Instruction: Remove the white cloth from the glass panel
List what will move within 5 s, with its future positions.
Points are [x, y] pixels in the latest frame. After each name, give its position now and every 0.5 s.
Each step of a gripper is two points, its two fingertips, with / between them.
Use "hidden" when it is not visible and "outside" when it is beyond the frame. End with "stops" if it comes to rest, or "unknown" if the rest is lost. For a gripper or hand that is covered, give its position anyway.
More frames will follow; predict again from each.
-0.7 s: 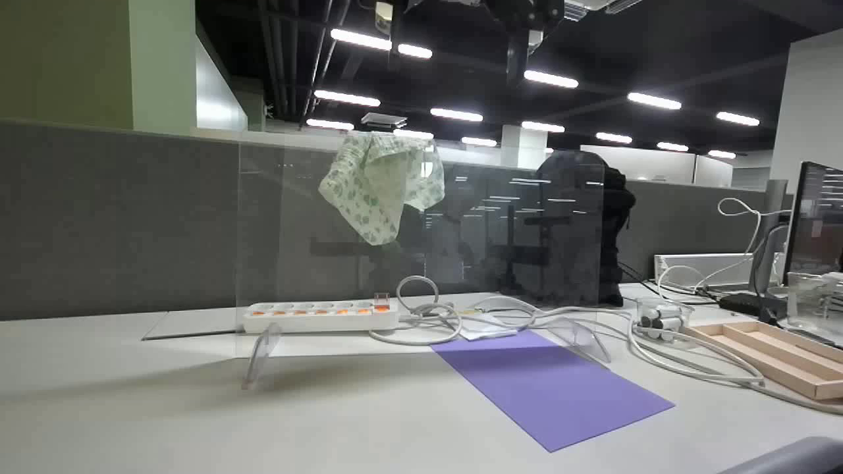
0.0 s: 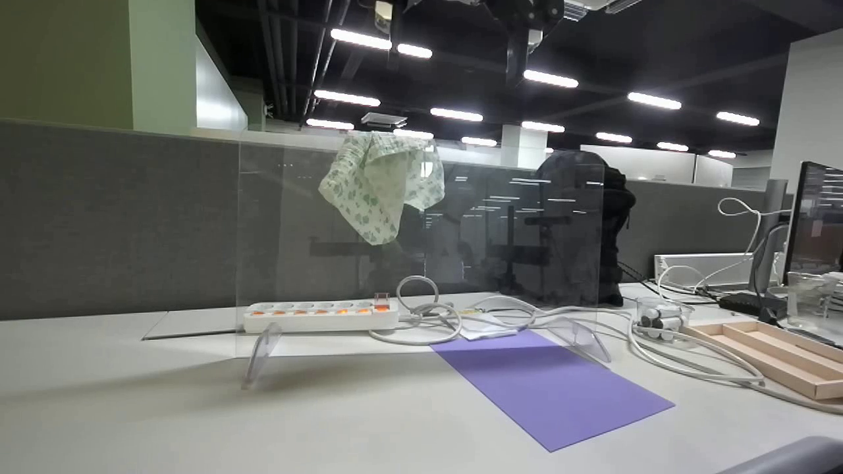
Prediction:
white cloth with green pattern: [379, 182] [379, 182] [379, 182] [379, 182] [379, 182] [379, 182] [379, 182] [379, 182] [379, 182] [378, 183] [361, 196]
black robot gripper: [394, 71]/[514, 84] [396, 85]/[498, 96] [397, 99]/[481, 108] [399, 112]/[466, 119] [403, 115]/[468, 122] [407, 119]/[469, 126] [402, 129]/[458, 139] [397, 139]/[446, 152] [404, 151]/[428, 158] [409, 154]/[414, 155] [377, 171]/[383, 172]

